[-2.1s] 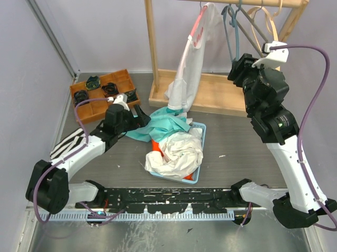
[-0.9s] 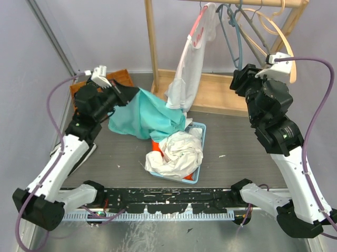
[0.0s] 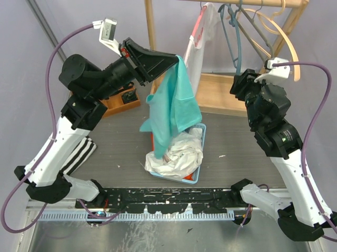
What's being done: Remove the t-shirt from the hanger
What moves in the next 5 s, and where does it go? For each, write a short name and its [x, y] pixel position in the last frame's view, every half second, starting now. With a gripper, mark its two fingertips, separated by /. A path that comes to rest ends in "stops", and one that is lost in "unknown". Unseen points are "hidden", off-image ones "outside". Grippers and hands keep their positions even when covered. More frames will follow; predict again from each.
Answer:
teal shirt: [172, 108] [187, 119] [185, 127] [182, 135] [183, 140] [185, 144] [184, 145] [184, 145] [182, 145] stops
robot's left gripper: [177, 57]/[177, 57] [197, 49]/[197, 49] [203, 71]/[203, 71] [189, 92]/[189, 92] [173, 118]/[173, 118] [177, 145]/[177, 145] [181, 153]/[181, 153] [176, 150]/[181, 153] [168, 140]/[177, 146] [148, 133]/[160, 139] [145, 132]/[157, 138]
robot's right gripper: [236, 76]/[249, 79] [236, 76]/[249, 79] [240, 79]/[253, 82] [241, 81]/[254, 84] [236, 82]/[248, 84] [236, 82]/[249, 84] [228, 82]/[241, 83] [215, 67]/[229, 68] [195, 42]/[208, 42] [182, 38]/[195, 40] [183, 37]/[196, 39]

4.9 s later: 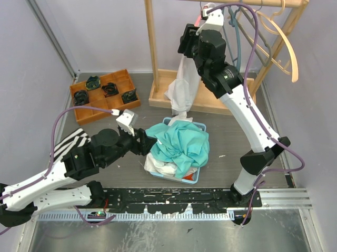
white t-shirt: [190, 66] [190, 66] [191, 66] [194, 69] [201, 71] [200, 71] [197, 80] [197, 91] [197, 99] stops
pink hanger: [195, 36] [196, 36] [198, 36] [203, 36] [210, 37] [203, 37] [197, 51] [194, 66] [192, 76] stops
robot's left gripper: [145, 132]/[157, 138] [144, 132]/[156, 138] [145, 132]/[157, 138] [146, 131]/[157, 137] [146, 131]/[157, 137] [145, 129]/[157, 134] [145, 104]/[163, 114] [154, 70]/[175, 79] [169, 65]/[188, 73] [174, 64]/[190, 69] [181, 64]/[190, 68]
robot's right gripper: [182, 38]/[196, 39] [181, 39]/[194, 41] [191, 43]/[198, 44] [199, 43]/[203, 44] [210, 38]/[213, 38] [203, 44]/[206, 43] [202, 71]/[205, 70] [206, 89]/[208, 88] [206, 99]/[208, 98] [207, 101]/[209, 100] [206, 102]/[209, 100]

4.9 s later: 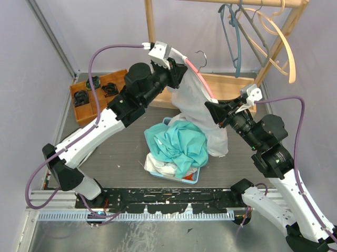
white t-shirt: [196, 100] [196, 100] [196, 100] [196, 100] [196, 99] [195, 98] [195, 98] [195, 105] [194, 107] [194, 108] [178, 100]
pink hanger: [192, 78] [192, 78] [192, 78] [192, 78] [192, 77] [193, 76] [193, 76] [190, 82] [188, 85] [187, 86] [167, 78]
robot's left gripper: [184, 65]/[186, 66] [178, 64]/[190, 68] [181, 67]/[192, 71] [189, 67]/[189, 68] [196, 74]/[196, 74] [185, 84]/[195, 90] [177, 71]/[194, 83] [186, 61]/[202, 75] [190, 65]/[199, 73] [194, 69]/[194, 69] [179, 65]/[179, 65]
robot's right gripper: [206, 102]/[209, 100] [206, 102]/[209, 100] [206, 102]/[209, 100] [206, 102]/[208, 100] [205, 100]/[207, 98] [205, 97]/[207, 96] [204, 97]/[207, 96] [201, 99]/[203, 98] [199, 101]/[201, 99] [199, 102]/[202, 100] [196, 104]/[207, 96]

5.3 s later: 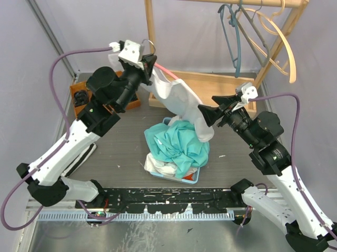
white t-shirt: [168, 94] [162, 94] [160, 92] [157, 90] [151, 94] [145, 99] [143, 107] [145, 114] [149, 119] [151, 121] [151, 121]
pink hanger: [153, 74] [145, 72] [142, 68] [138, 64] [137, 62] [136, 61] [140, 70] [151, 85] [161, 96] [166, 99] [167, 100]
robot's left gripper: [155, 55]/[155, 55] [146, 55]/[146, 55] [142, 48]/[142, 48] [132, 44]/[132, 44] [108, 35]/[108, 35] [114, 38]/[114, 38] [125, 48]/[125, 48] [145, 67]/[145, 67] [157, 76]/[157, 76] [164, 76]/[164, 76] [164, 77]/[164, 77]
robot's right gripper: [199, 105]/[212, 97] [198, 106]/[207, 100] [199, 107]/[202, 104] [206, 103]/[206, 103] [200, 106]/[200, 106] [198, 106]/[206, 104] [207, 101]/[217, 96] [196, 99]/[206, 91] [181, 102]/[189, 94] [169, 105]/[177, 97] [174, 100]/[176, 98]

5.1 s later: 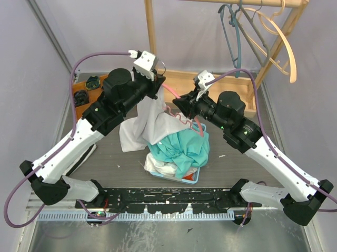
white t-shirt: [151, 121] [150, 118] [150, 114] [151, 113] [152, 112] [153, 110] [145, 108] [136, 111] [133, 122] [138, 126] [139, 122]
pink hanger: [167, 100] [168, 98] [170, 95] [172, 95] [180, 98] [190, 98] [194, 83] [192, 68] [187, 51] [194, 36] [194, 35]
robot's left gripper: [164, 77]/[164, 77] [147, 71]/[163, 79] [146, 87]/[162, 96] [157, 89]/[157, 89] [136, 71]/[136, 71] [134, 64]/[134, 64] [134, 66]/[134, 66] [118, 70]/[118, 70] [124, 80]/[124, 80] stops
robot's right gripper: [174, 100]/[176, 98] [175, 100]/[177, 98] [177, 99]/[179, 97] [181, 98]/[184, 97] [189, 103]/[191, 101] [204, 109]/[207, 107] [210, 105]/[213, 103] [196, 68]/[200, 68] [192, 52]/[195, 51] [199, 36]/[202, 35] [197, 35]/[200, 35]

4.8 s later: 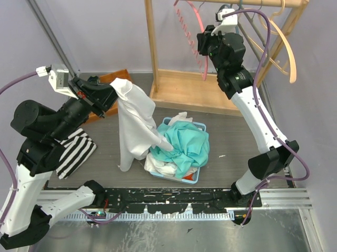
white t-shirt: [139, 125] [139, 115] [147, 95] [151, 83] [155, 74] [155, 74] [153, 74] [160, 84] [171, 107] [177, 128] [177, 140]
pink hanger: [194, 35] [194, 37] [198, 38] [197, 33] [196, 30] [195, 35] [196, 38] [198, 39] [198, 38] [200, 37] [202, 36]
beige wooden hanger: [271, 39] [271, 39] [271, 39] [271, 39] [271, 39] [269, 40] [267, 41] [264, 42] [262, 42] stops
robot's left gripper: [125, 84]/[125, 84] [125, 65]/[125, 65] [139, 37]/[139, 37] [133, 7]/[133, 7] [144, 4]/[144, 4] [143, 4]/[143, 4] [145, 10]/[145, 10] [127, 30]/[127, 30] [138, 49]/[138, 49] [174, 107]/[174, 107] [173, 144]/[173, 144]
robot's right gripper: [198, 35]/[201, 35] [195, 38]/[201, 38] [207, 39]/[224, 38] [231, 57]/[251, 57] [204, 92]/[219, 86] [185, 124]/[193, 114] [161, 124]/[168, 118] [185, 109]/[185, 109] [205, 106]/[205, 106] [191, 129]/[191, 129] [184, 137]/[184, 137]

